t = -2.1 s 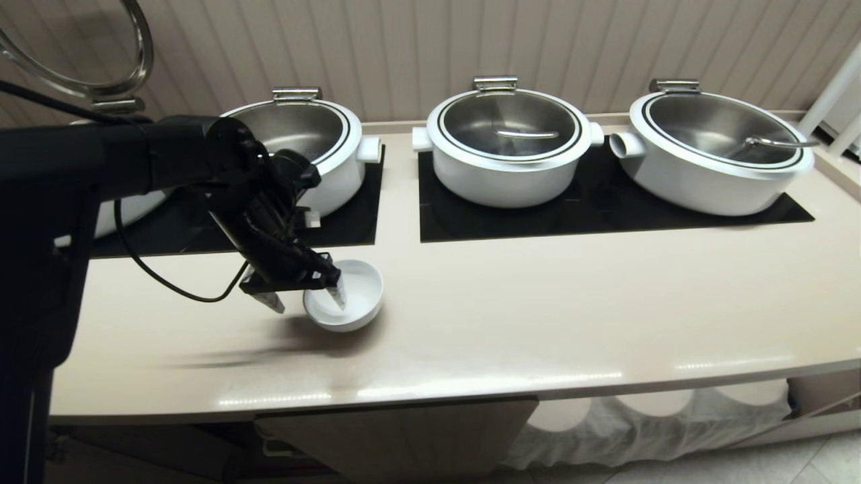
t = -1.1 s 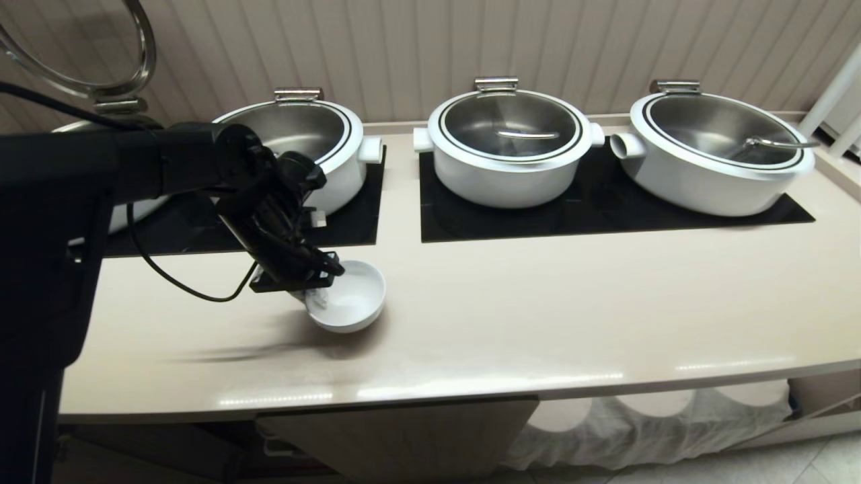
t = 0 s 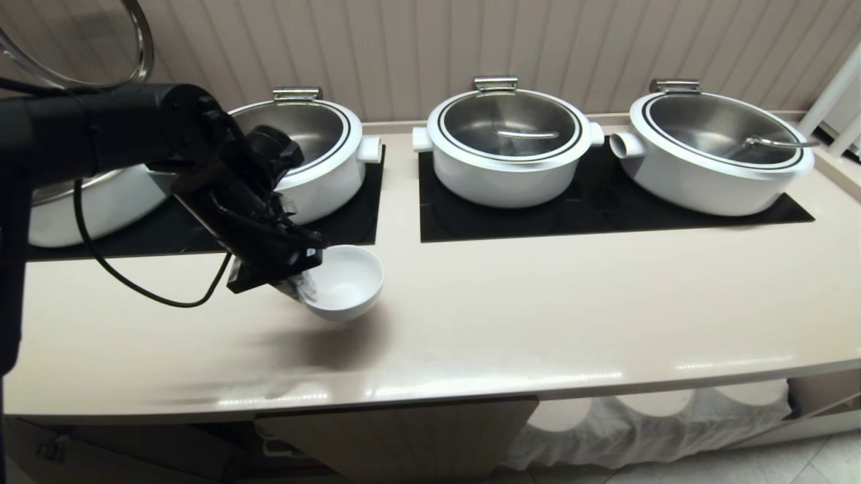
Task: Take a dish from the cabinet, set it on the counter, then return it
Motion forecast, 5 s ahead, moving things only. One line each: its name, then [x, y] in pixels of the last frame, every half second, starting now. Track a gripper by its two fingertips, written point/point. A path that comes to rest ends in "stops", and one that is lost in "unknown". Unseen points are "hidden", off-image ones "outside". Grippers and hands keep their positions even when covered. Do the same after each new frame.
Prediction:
white bowl: [340, 284] [308, 306] [245, 355] [196, 435] [174, 467] [163, 477] stops
robot's left gripper: [303, 305]/[309, 303] [268, 329]/[276, 326] [208, 375]/[217, 373] [155, 459]/[164, 457] outside outside outside outside outside stops

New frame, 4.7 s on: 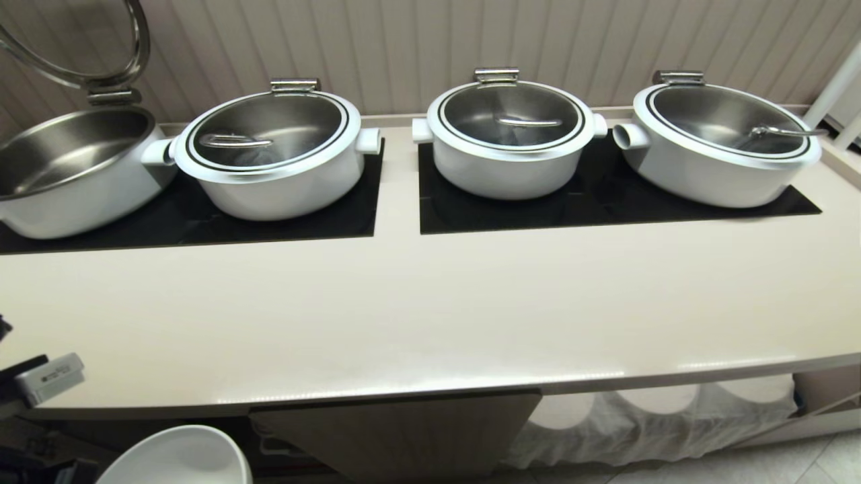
white bowl: [171, 480] [167, 481] [163, 481] [158, 481] [157, 481] [157, 481] [157, 481] [157, 481] [157, 481] [154, 481] [143, 482]

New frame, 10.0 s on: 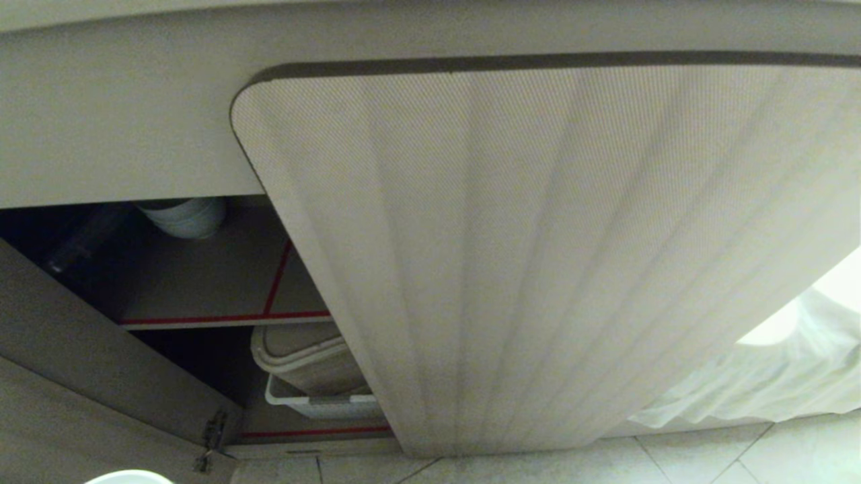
white bowl: [129, 483] hidden hidden hidden hidden hidden hidden [137, 483] [150, 482] [163, 481] [168, 480]

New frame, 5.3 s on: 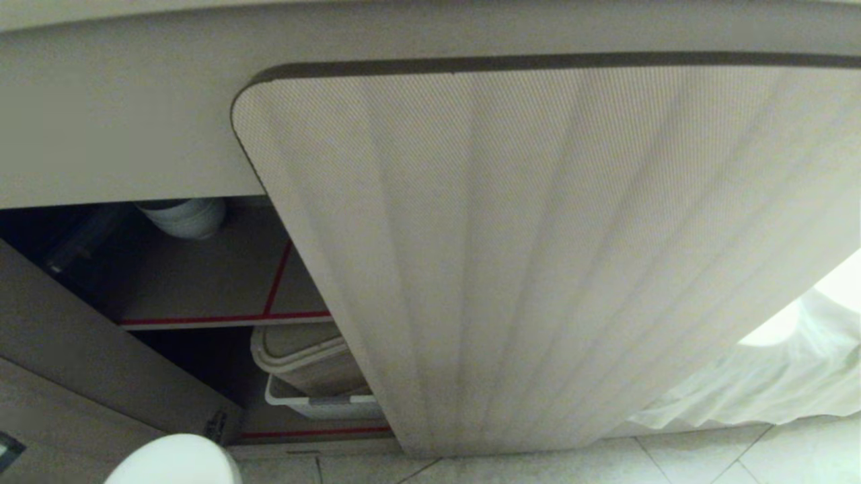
white bowl: [171, 480] [178, 476] [179, 476] [177, 476] [175, 476] [177, 466] [190, 437] [209, 409] [225, 390] [239, 362] [239, 352]
robot's left gripper: outside outside outside outside outside outside outside [191, 458]/[196, 449] [211, 437]/[216, 428] [228, 409]/[232, 401] [226, 403]/[230, 395]

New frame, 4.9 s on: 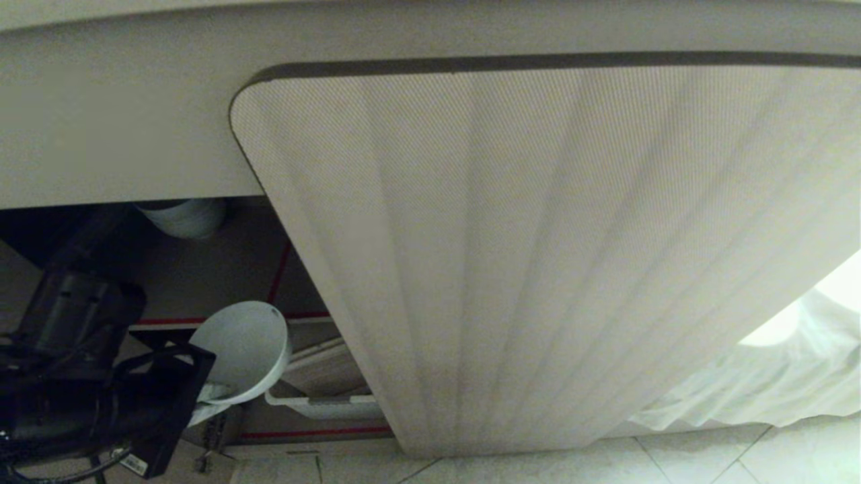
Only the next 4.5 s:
white bowl: [238, 354] [242, 338] [245, 328] [248, 324] [248, 322] [251, 314] [260, 302] [269, 288] [275, 278] [278, 270]
robot's left gripper: [227, 403]/[230, 395] [236, 384]/[239, 376] [239, 374]/[242, 367] [242, 368]/[245, 360] [233, 369]/[237, 362] [238, 358]/[242, 351] [243, 342]/[247, 336] [252, 331]/[255, 325] [257, 316]/[261, 310] [261, 307]/[264, 301]

